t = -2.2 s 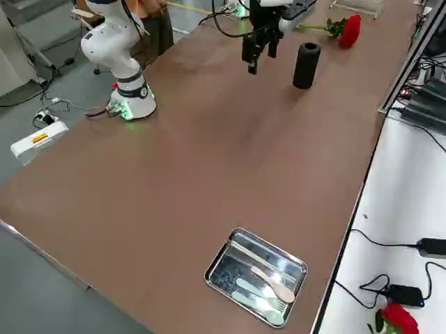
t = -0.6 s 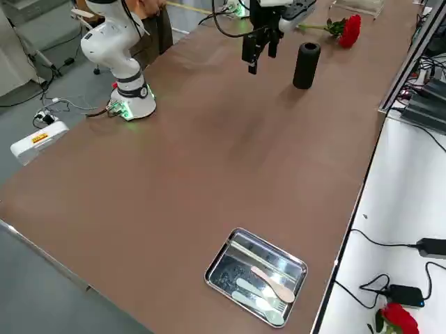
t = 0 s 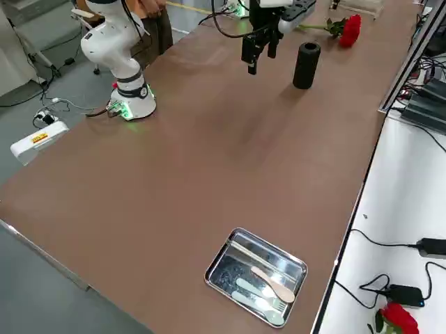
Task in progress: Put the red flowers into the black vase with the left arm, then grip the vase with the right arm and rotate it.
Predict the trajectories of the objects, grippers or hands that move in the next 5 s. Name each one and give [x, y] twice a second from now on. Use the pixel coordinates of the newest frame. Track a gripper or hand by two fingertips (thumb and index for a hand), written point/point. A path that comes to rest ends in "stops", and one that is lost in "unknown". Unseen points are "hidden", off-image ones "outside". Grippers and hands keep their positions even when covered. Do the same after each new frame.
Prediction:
red rose bouquet: [340, 30] [340, 30] [340, 30] [340, 30] [339, 31] [347, 20] [357, 8] [362, 0] hidden hidden hidden
right gripper: [333, 9]/[337, 1] [328, 24]/[332, 14] [326, 31]/[330, 19] [324, 36]/[328, 24] [325, 33]/[326, 28] outside outside outside outside outside outside
hand on the left: [157, 10]/[158, 17] [155, 11]/[155, 19] [153, 17]/[153, 25] [151, 22]/[151, 29] outside outside outside outside [153, 17]/[153, 25] [156, 20]/[154, 28] [158, 15]/[157, 23]
hand on the right: [161, 5]/[159, 12] [158, 6]/[157, 13] [155, 11]/[154, 18] [153, 15]/[153, 23] outside outside outside outside [155, 12]/[154, 19] [158, 15]/[157, 22] [161, 10]/[159, 17]

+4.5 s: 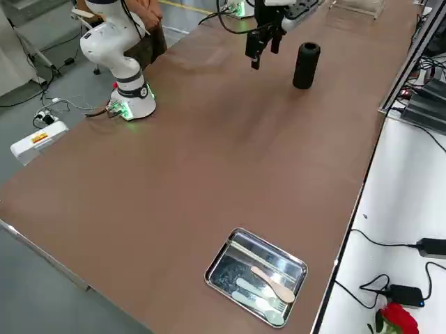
right gripper: outside outside outside outside outside outside outside outside [326, 14]/[323, 11] [323, 19]/[320, 16] [319, 25]/[316, 22]
hand on the left: [156, 20]/[154, 28] [158, 15]/[157, 23] [160, 10]/[159, 18] [160, 7]/[160, 15] [159, 8]/[159, 16] [158, 10]/[158, 17] outside outside outside outside [59, 79]/[63, 88]
hand on the right: [158, 15]/[157, 22] [161, 10]/[159, 17] [164, 6]/[162, 12] [165, 3]/[163, 10] [163, 4]/[161, 11] [161, 5]/[160, 12] outside outside outside outside [58, 71]/[55, 78]

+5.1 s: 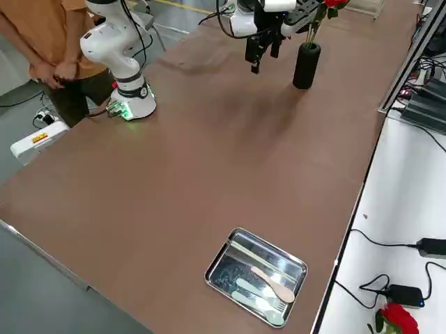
red rose bouquet: [326, 7] [326, 10] [325, 14] [325, 18] [325, 21] stops
left gripper: [255, 72]/[274, 57] [255, 72]/[274, 57] [255, 72]/[274, 57] [255, 72]/[274, 57] [255, 72]/[274, 57] [256, 72]/[275, 56] [256, 72]/[275, 56] [258, 70]/[276, 54] [272, 62]/[286, 46] [288, 58]/[299, 42] [297, 59]/[308, 43]
right gripper: [318, 26]/[315, 23] [317, 30]/[313, 27] [315, 34]/[312, 31] [313, 38]/[310, 33] [313, 40]/[308, 33] [310, 38]/[304, 29] [297, 22]/[290, 12] outside outside outside outside

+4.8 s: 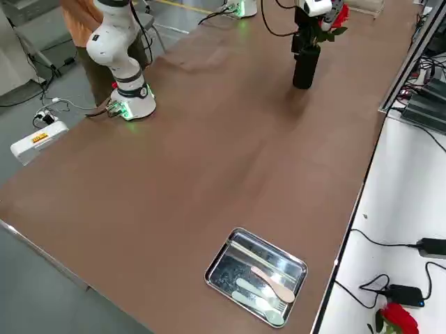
red rose bouquet: [325, 24] [324, 24] [324, 23] [323, 23] [323, 22] [323, 22] [323, 21] [319, 20] [316, 19] [308, 23] [300, 28]
left gripper: [297, 58]/[307, 42] [298, 59]/[308, 43] [298, 60]/[309, 44] [299, 61]/[310, 45] [300, 64]/[311, 48] [300, 63]/[310, 49] [300, 62]/[310, 50] [300, 61]/[310, 50] [299, 59]/[311, 51] [297, 59]/[312, 54] [294, 58]/[314, 58]

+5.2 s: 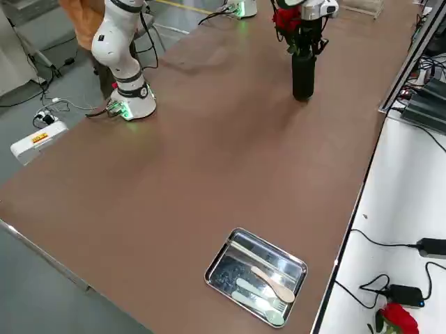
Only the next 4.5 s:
red rose bouquet: [296, 31] [296, 32] [296, 33] [297, 33] [298, 33] [303, 34] [307, 35] [309, 35] stops
left gripper: [293, 58]/[314, 59] [291, 58]/[315, 61] [289, 59]/[316, 63] [289, 58]/[318, 64] [291, 56]/[320, 63] [295, 56]/[325, 63] [295, 56]/[324, 61] [280, 53]/[304, 49] [265, 50]/[284, 37] [251, 51]/[271, 35]
hand on the left: outside outside outside [157, 21]/[156, 28] [162, 15]/[161, 23] [164, 12]/[164, 19] stops
hand on the right: outside outside outside [159, 16]/[158, 24] [164, 11]/[162, 19] [167, 8]/[165, 15] stops

